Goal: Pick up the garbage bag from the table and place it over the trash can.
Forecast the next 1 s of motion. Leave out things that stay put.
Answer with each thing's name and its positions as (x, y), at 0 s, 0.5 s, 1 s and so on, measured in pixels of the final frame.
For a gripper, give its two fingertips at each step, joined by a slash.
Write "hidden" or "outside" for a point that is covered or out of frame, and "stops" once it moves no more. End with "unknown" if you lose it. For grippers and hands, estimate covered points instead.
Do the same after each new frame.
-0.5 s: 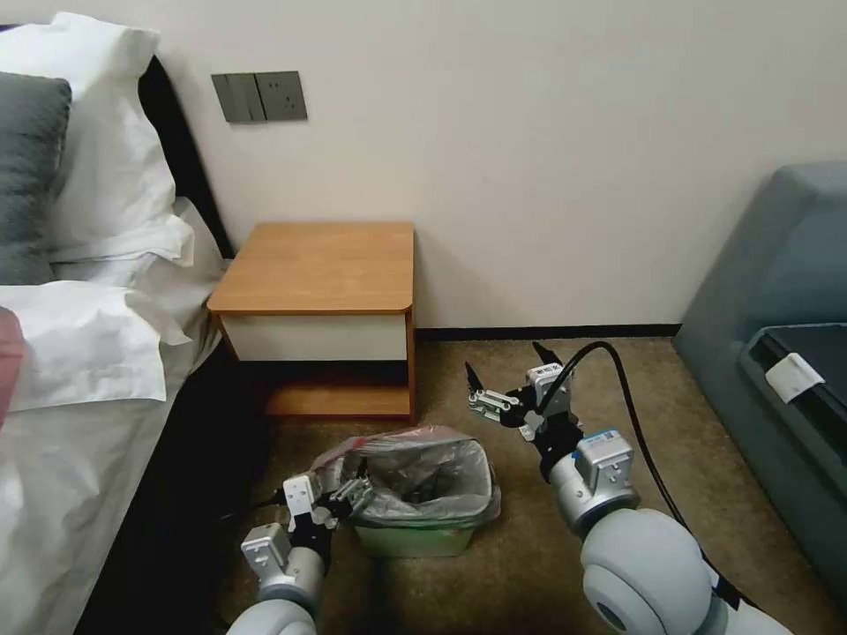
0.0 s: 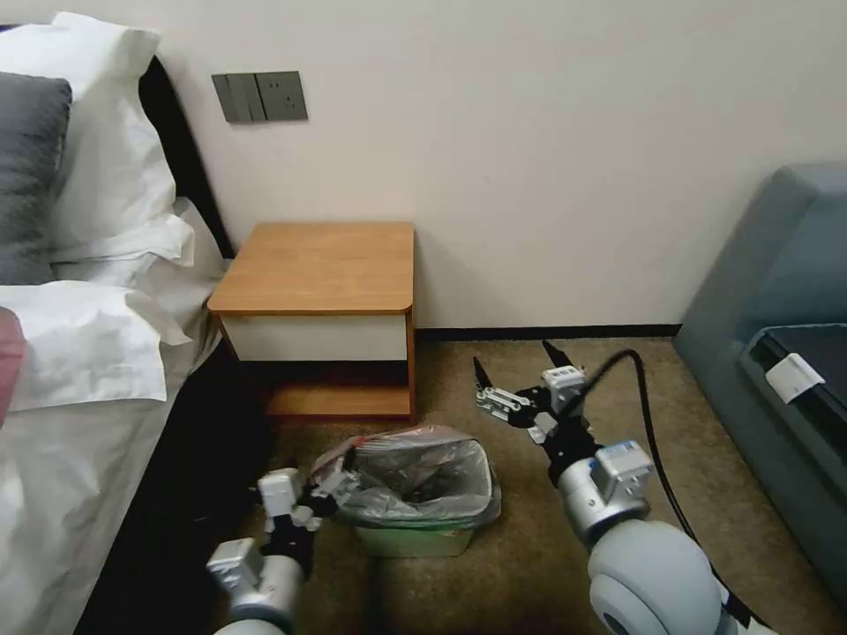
robot's left gripper: (291, 456)/(348, 443) (214, 464)/(292, 460) (210, 495)/(290, 488)
robot's right gripper: (546, 347)/(479, 362) (635, 425)/(561, 427) (645, 456)/(568, 454)

